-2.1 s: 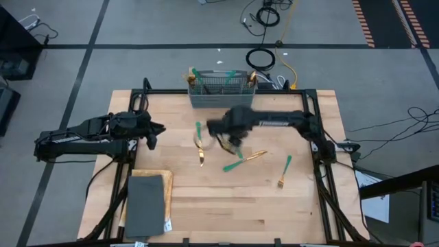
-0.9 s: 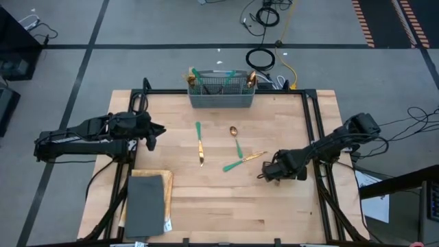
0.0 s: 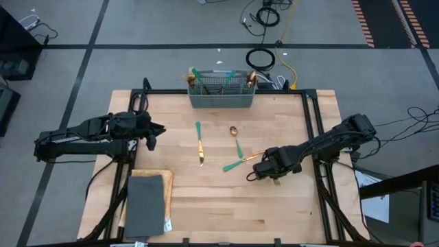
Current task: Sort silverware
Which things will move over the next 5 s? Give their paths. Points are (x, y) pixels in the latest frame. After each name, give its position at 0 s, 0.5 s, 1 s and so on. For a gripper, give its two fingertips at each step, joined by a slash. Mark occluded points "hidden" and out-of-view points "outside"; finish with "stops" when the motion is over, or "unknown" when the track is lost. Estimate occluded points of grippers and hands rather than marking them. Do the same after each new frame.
green-handled gold fork: (274, 169) (246, 128) (232, 84) (211, 73) (208, 73) (206, 74) (202, 76) (198, 80) stops
robot's left gripper: (165, 127)/(166, 130) (165, 127)/(166, 130) (164, 125)/(166, 128) (163, 121)/(165, 124) (162, 120)/(165, 123) (163, 119)/(165, 122) (163, 118)/(165, 121) (163, 118)/(165, 121) (163, 117)/(165, 120) stops
robot's right gripper: (273, 174)/(273, 174) (258, 127)/(258, 127) (234, 71)/(234, 71) (211, 65)/(211, 65) (209, 57)/(209, 57) (205, 65)/(205, 65) (204, 73)/(204, 73) (204, 80)/(204, 80) (204, 82)/(201, 81) (207, 69)/(201, 64) (221, 62)/(220, 54)

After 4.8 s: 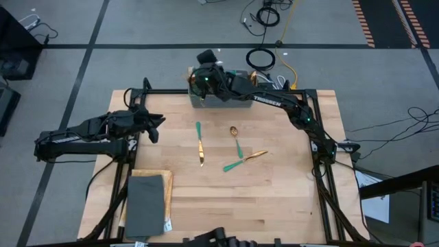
green-handled gold knife: (245, 161) (245, 161) (245, 161) (245, 161) (245, 162) (246, 163) (243, 159) (227, 129) (210, 100) (200, 75) (200, 63)
robot's left gripper: (164, 116)/(166, 119) (169, 119)/(171, 122) (173, 128)/(173, 130) stops
robot's right gripper: (213, 62)/(210, 55) (240, 107)/(242, 99) (242, 157)/(239, 149) (234, 170)/(230, 163) (237, 170)/(234, 163) (236, 167)/(236, 167) (231, 169)/(231, 169) (213, 161)/(213, 161) (192, 115)/(192, 115) (190, 66)/(190, 66) (195, 50)/(195, 50)

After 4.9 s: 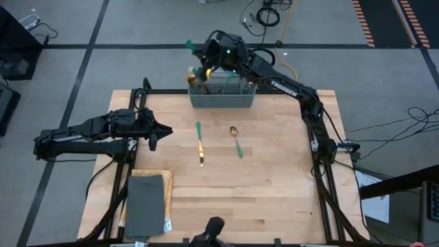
green-handled gold knife: (200, 62) (200, 66) (203, 71) (206, 76) (206, 80) stops
robot's left gripper: (172, 129)/(173, 132) (172, 128)/(173, 131) (171, 128)/(172, 131) (171, 126)/(172, 128) (170, 123)/(171, 125) (169, 120)/(171, 122) (169, 120)/(171, 123) (170, 122)/(171, 124) (171, 125)/(172, 128) stops
robot's right gripper: (194, 51)/(194, 51) (193, 54)/(193, 54) (193, 63)/(193, 63) (202, 67)/(202, 67) (209, 76)/(209, 76) (212, 83)/(212, 83) (211, 79)/(212, 77) (237, 114)/(240, 109) (232, 128)/(236, 124) (234, 134)/(238, 131) (233, 137)/(239, 133)

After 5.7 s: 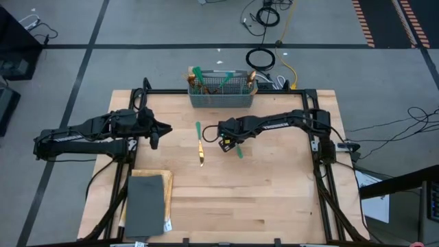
green-handled gold spoon: (237, 141) (237, 141) (233, 141) (225, 139) (216, 130) (209, 116) (209, 101) (212, 86) (226, 67) (236, 60) (246, 67)
robot's left gripper: (171, 127)/(172, 129) (171, 127)/(172, 130) (171, 127)/(172, 130) (171, 127)/(172, 130) (171, 127)/(172, 130) (170, 127)/(172, 129) (170, 124)/(172, 127) (170, 123)/(171, 126) (169, 122)/(171, 125) (169, 122)/(171, 124) (167, 118)/(170, 121)
robot's right gripper: (229, 141)/(236, 136) (233, 143)/(237, 141) (235, 142)/(235, 142) (224, 138)/(224, 138) (210, 130)/(210, 130) (201, 115)/(201, 115) (198, 102)/(198, 102) (204, 83)/(204, 83) (220, 61)/(220, 61) (229, 54)/(229, 54) (244, 63)/(244, 63)

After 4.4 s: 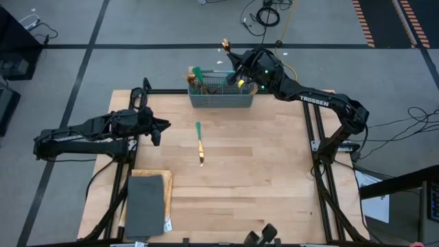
green-handled gold spoon: (233, 59) (245, 66) (252, 73) (250, 78) (249, 81) stops
robot's left gripper: (169, 122)/(171, 124) (168, 119)/(170, 122) (166, 115)/(168, 118) (164, 113)/(167, 116) (164, 113)/(166, 115) (164, 113)/(166, 115) (164, 114)/(167, 116) (166, 116)/(168, 119) (169, 124)/(171, 127) (170, 129)/(172, 132) (170, 129)/(172, 132)
robot's right gripper: (228, 53)/(228, 53) (240, 61)/(240, 61) (250, 70)/(250, 70) (249, 75)/(249, 75) (247, 78)/(248, 78) (246, 80)/(249, 78) (247, 68)/(251, 63) (215, 104)/(218, 98) (198, 128)/(203, 124) (190, 144)/(193, 141) (199, 150)/(200, 149)

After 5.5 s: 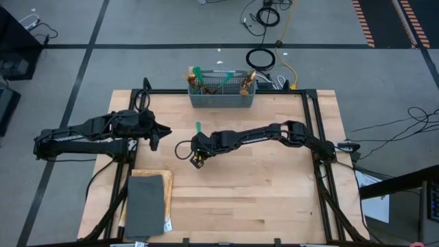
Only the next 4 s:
green-handled gold knife: (200, 143) (200, 143) (204, 146) (221, 150) (227, 151) (227, 151) (227, 151) (227, 150) (218, 147)
robot's right gripper: (199, 151)/(199, 151) (198, 156)/(198, 156) (210, 159)/(210, 159) (230, 163)/(230, 163) (225, 154)/(229, 150) (219, 146)/(226, 140) (222, 149)/(227, 143) (225, 149)/(225, 149) (213, 145)/(213, 145)

